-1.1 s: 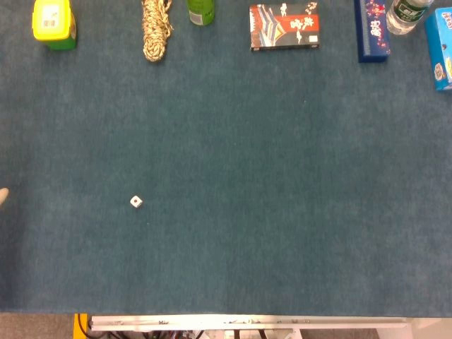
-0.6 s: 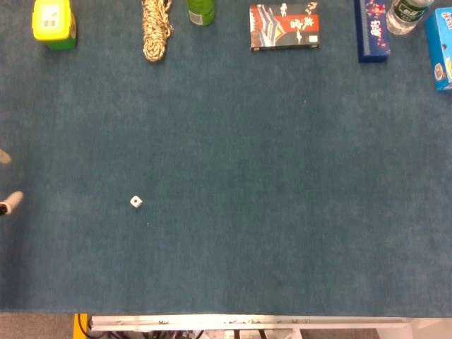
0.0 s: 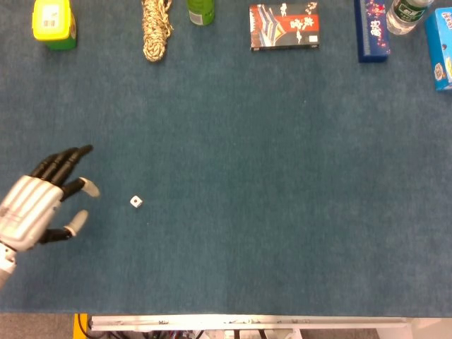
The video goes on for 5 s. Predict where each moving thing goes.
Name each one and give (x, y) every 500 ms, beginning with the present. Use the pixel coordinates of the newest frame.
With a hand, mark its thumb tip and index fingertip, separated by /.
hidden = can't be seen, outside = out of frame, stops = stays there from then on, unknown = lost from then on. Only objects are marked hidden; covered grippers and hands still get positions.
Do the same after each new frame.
small white die: (136, 202) (136, 202) (136, 202) (136, 202) (136, 202) (136, 202) (139, 199) (141, 195) stops
white and black robot hand: (85, 213)/(97, 194) (110, 223)/(127, 211) (117, 220)/(135, 206) (115, 223)/(133, 208) (115, 224)/(132, 211) (115, 223)/(132, 209) (118, 219)/(134, 205) (124, 215)/(141, 200) (135, 217)/(154, 202) (139, 217)/(157, 203) (134, 216)/(151, 203)

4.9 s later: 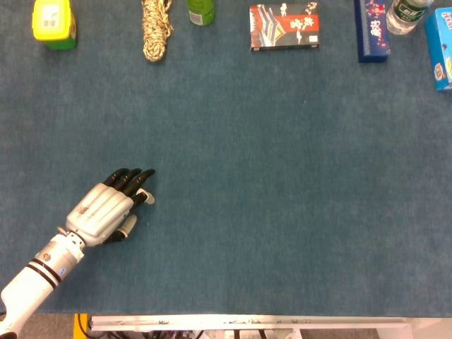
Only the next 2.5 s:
small white die: (142, 194) (141, 193) (137, 190) (132, 186) stops
white and black robot hand: (134, 216)/(152, 203) (130, 214)/(147, 201) (124, 211)/(141, 196) (119, 206)/(136, 191) (107, 198)/(125, 179) (32, 167)/(44, 141)

